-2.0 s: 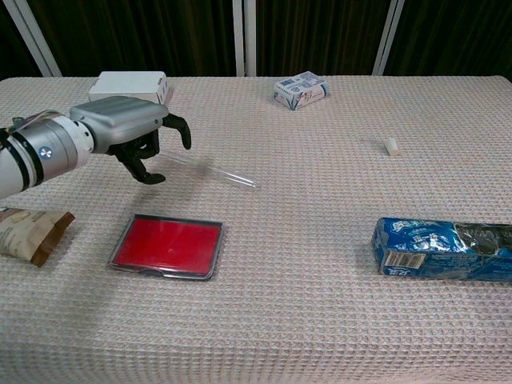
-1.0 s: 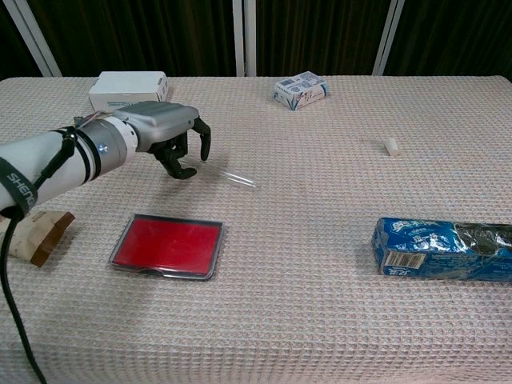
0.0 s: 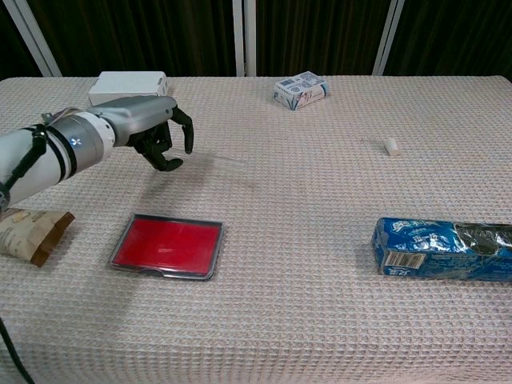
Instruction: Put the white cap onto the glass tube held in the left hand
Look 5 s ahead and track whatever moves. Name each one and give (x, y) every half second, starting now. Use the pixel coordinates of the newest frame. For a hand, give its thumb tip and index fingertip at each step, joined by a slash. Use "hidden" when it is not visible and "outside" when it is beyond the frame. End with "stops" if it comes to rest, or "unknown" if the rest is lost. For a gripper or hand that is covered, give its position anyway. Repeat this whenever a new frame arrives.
clear glass tube: (190, 159) (153, 144) (162, 148) (170, 156) (172, 159) (171, 160) (171, 158) (170, 160) (167, 161) stops
white cap: (391, 146) (391, 146) (391, 146) (394, 145) (397, 148) (400, 150) stops
left robot hand: (182, 162)/(189, 153) (143, 150)/(150, 140) (154, 154)/(158, 145) (163, 162)/(168, 153) (165, 164)/(169, 155) (164, 166)/(168, 157) (163, 164)/(168, 154) (162, 166)/(167, 156) (160, 166)/(165, 158) stops
right robot hand: outside (499, 122)/(487, 91) (420, 121)/(394, 126) (415, 131)/(394, 138) (417, 130)/(396, 136) (421, 135)/(398, 142) (437, 123)/(410, 126) (427, 152)/(407, 129) (412, 156)/(402, 141) (411, 156)/(402, 142) (407, 155)/(401, 143)

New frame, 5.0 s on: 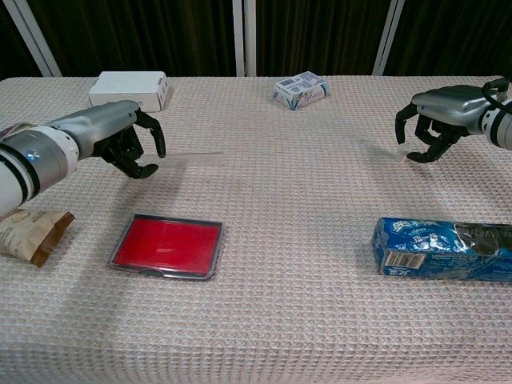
clear glass tube: (164, 160) (161, 158) (190, 143) (212, 136) (214, 132) (217, 129) (219, 126) (217, 124) (215, 126) (208, 133) (188, 147)
white cap: (402, 153) (404, 150) (402, 71) (358, 49) (303, 71) (280, 74) (269, 76) (261, 77) (261, 83) (265, 110) (248, 147)
left robot hand: (157, 166)/(162, 157) (154, 164)/(158, 154) (180, 151)/(184, 142) (202, 147)/(205, 140) (204, 143)/(207, 136) (207, 140)/(210, 133) (211, 137)/(214, 130) (210, 135)/(214, 128) (208, 137)/(212, 131) (199, 141)/(203, 133) (181, 150)/(185, 140)
right robot hand: (407, 155)/(401, 143) (408, 150)/(404, 141) (411, 70)/(409, 55) (368, 48)/(364, 32) (311, 71)/(306, 55) (288, 73)/(282, 57) (276, 75)/(271, 59) (269, 77)/(264, 59) (270, 87)/(264, 54) (287, 90)/(269, 31) (378, 86)/(366, 16)

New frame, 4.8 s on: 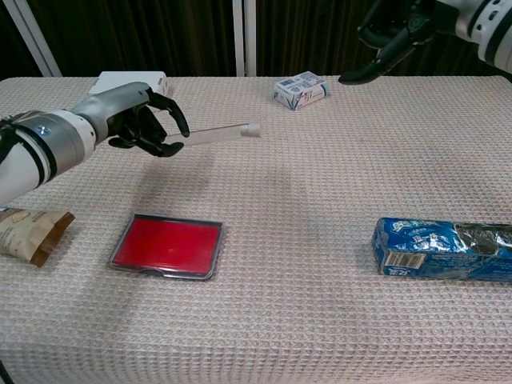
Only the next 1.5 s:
clear glass tube: (190, 138) (185, 161) stops
white cap: (250, 130) (245, 172) stops
left robot hand: (183, 144)/(186, 136) (178, 159)/(184, 147) outside outside
right robot hand: (339, 79)/(328, 10) (436, 97)/(422, 26) outside outside

